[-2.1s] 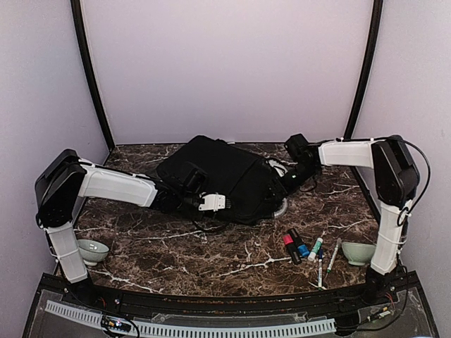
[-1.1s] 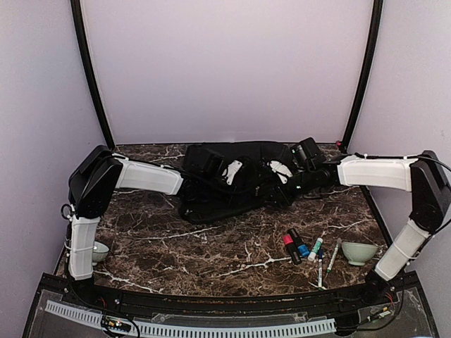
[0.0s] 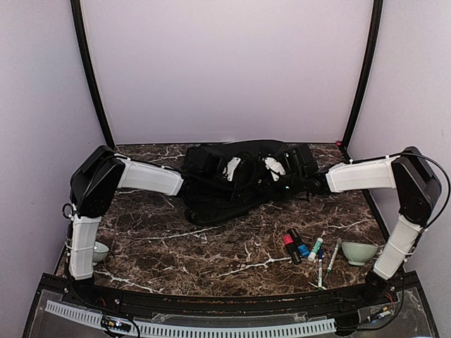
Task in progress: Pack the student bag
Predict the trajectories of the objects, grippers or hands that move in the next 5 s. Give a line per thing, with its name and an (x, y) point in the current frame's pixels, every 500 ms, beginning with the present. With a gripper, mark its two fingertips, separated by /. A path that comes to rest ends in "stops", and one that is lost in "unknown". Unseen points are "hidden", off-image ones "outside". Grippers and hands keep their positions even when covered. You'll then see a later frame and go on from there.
robot's left gripper: (251, 194)/(252, 194) (250, 195)/(252, 196) (251, 195)/(252, 196) (251, 195)/(252, 196) (249, 195)/(250, 195) (245, 196)/(247, 197) (248, 195)/(249, 195) (248, 195)/(249, 196) (248, 198)/(249, 199) (234, 202)/(235, 203) (241, 203)/(242, 203)
robot's right gripper: (258, 189)/(261, 187) (266, 189)/(266, 189) (259, 195)/(266, 190) (255, 190)/(259, 187) (261, 191)/(261, 191) (267, 197)/(270, 194) (252, 193)/(258, 188) (254, 191)/(254, 191) (266, 198)/(266, 197) (283, 205)/(283, 205) (256, 201)/(259, 196)

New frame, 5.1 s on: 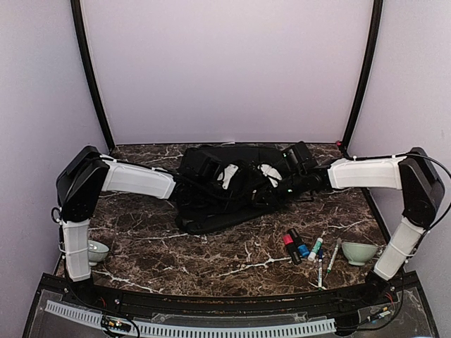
robot's right gripper: (254, 204)/(259, 197) (253, 194)/(259, 189) (258, 193)/(258, 192) (261, 197)/(266, 191) (250, 197)/(256, 191) (254, 190)/(257, 188) (259, 193)/(260, 192) (266, 188)/(266, 188) (256, 190)/(259, 188) (254, 193)/(257, 190) (256, 193)/(257, 191)

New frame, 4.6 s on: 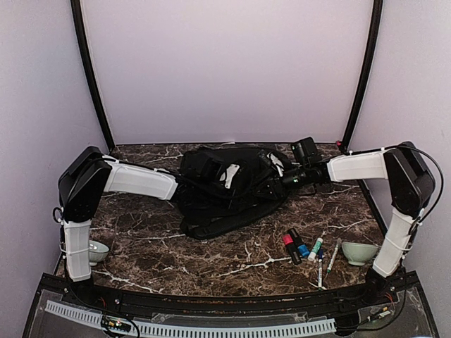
robot's left gripper: (247, 202)/(249, 203) (247, 202)/(248, 202) (248, 198)/(254, 200) (254, 181)/(262, 191) (251, 196)/(257, 208) (257, 194)/(258, 195) (251, 181)/(252, 181) (253, 176)/(253, 176) (253, 177)/(253, 176) (253, 180)/(254, 180) (248, 190)/(248, 191)
robot's right gripper: (254, 194)/(257, 190) (258, 191)/(259, 190) (261, 190)/(261, 190) (261, 194)/(262, 194) (262, 193)/(262, 193) (270, 183)/(272, 181) (271, 171)/(274, 164) (258, 183)/(265, 173) (254, 183)/(261, 174) (259, 182)/(260, 182) (281, 180)/(281, 179)

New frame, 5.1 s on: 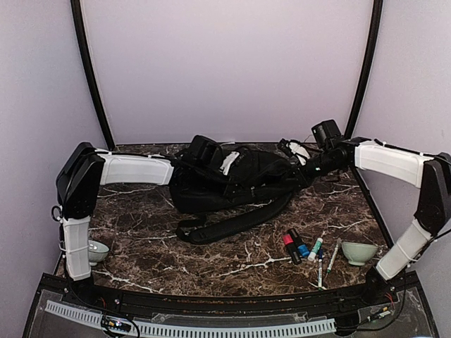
black backpack: (230, 183) (226, 183) (225, 182) (225, 181) (225, 181) (226, 181) (227, 181) (226, 185) (222, 189) stops
robot's left gripper: (246, 191)/(247, 191) (248, 187)/(249, 187) (251, 185)/(251, 185) (251, 187)/(252, 187) (252, 188)/(253, 188) (253, 185)/(253, 186) (253, 186)/(254, 187) (246, 190)/(247, 191) (221, 200)/(222, 201) (231, 196)/(242, 217) (241, 203)/(245, 224)
robot's right gripper: (283, 180)/(283, 180) (259, 203)/(263, 194) (252, 193)/(259, 183) (255, 188)/(257, 184) (257, 190)/(258, 190) (252, 188)/(255, 186) (259, 184)/(260, 184) (273, 181)/(274, 181) (292, 192)/(292, 192) (280, 205)/(284, 201) (284, 197)/(295, 181)

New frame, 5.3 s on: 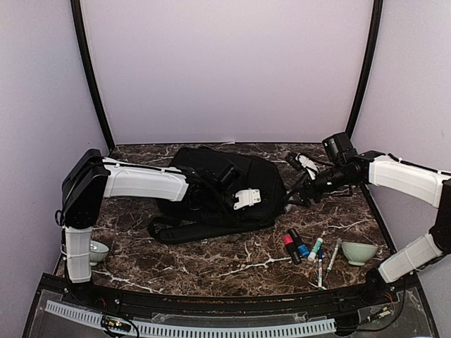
black backpack: (221, 190) (224, 194) (225, 194) (225, 194) (225, 194) (216, 195) (209, 196) (207, 197) (207, 197) (206, 196) (203, 200)
robot's left gripper: (243, 208)/(245, 219) (258, 202)/(259, 203) (264, 197)/(265, 198) (264, 196)/(265, 197) (260, 200)/(261, 201) (233, 212)/(234, 214) (216, 201)/(226, 219) (246, 203)/(256, 220) (252, 216)/(254, 219) (242, 226)/(242, 227) (221, 231)/(225, 238)
robot's right gripper: (285, 201)/(292, 189) (282, 210)/(285, 204) (275, 206)/(282, 199) (276, 195)/(277, 195) (288, 197)/(289, 196) (288, 207)/(288, 206) (263, 221)/(263, 220) (261, 223)/(262, 223) (267, 220)/(267, 220) (276, 216)/(276, 216) (287, 205)/(287, 204)

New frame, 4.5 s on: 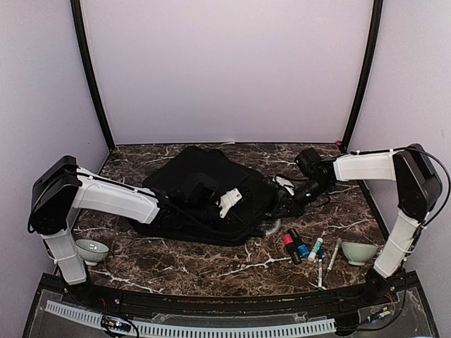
robot's left gripper: (242, 226)/(242, 227) (221, 231)/(225, 238) (240, 214)/(252, 229) (234, 233)/(245, 248) (242, 228)/(243, 229) (247, 223)/(248, 224) (254, 215)/(255, 216) (257, 212)/(258, 213) (258, 211)/(259, 211) (250, 228)/(251, 228) (211, 233)/(217, 239)
robot's right gripper: (276, 216)/(276, 216) (287, 205)/(287, 204) (271, 213)/(275, 208) (261, 208)/(262, 208) (263, 188)/(263, 188) (277, 203)/(281, 198) (272, 223)/(275, 217) (262, 217)/(268, 211) (266, 213)/(266, 212) (286, 212)/(286, 212) (277, 213)/(277, 213)

